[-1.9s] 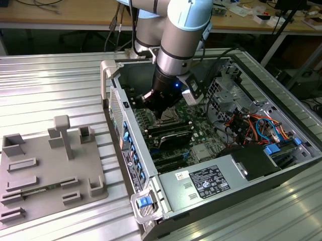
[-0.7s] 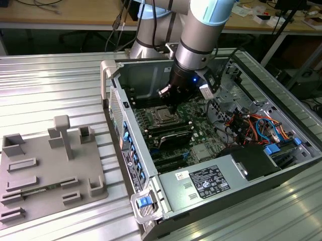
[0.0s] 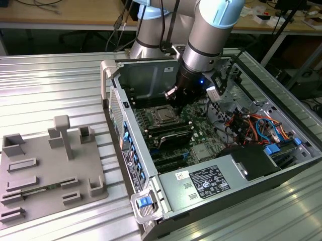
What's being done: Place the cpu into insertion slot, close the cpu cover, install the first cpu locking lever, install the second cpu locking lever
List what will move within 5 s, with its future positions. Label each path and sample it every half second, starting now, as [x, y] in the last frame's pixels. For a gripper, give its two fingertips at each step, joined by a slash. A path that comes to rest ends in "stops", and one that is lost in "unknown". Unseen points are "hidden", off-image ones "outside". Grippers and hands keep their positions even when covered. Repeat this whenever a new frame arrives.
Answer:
gripper: [179, 111]/[178, 111] [180, 114]/[180, 114] [178, 115]/[178, 115] [173, 117]/[173, 117] [168, 119]/[168, 119] [165, 120]/[165, 120] [164, 120]/[164, 120] [163, 121]/[163, 121] stops

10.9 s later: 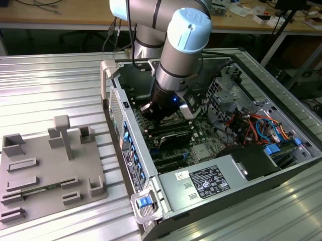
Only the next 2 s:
gripper: [158, 123]/[157, 123] [158, 121]/[158, 121] [159, 119]/[158, 119] [159, 116]/[159, 116] [159, 115]/[159, 115]

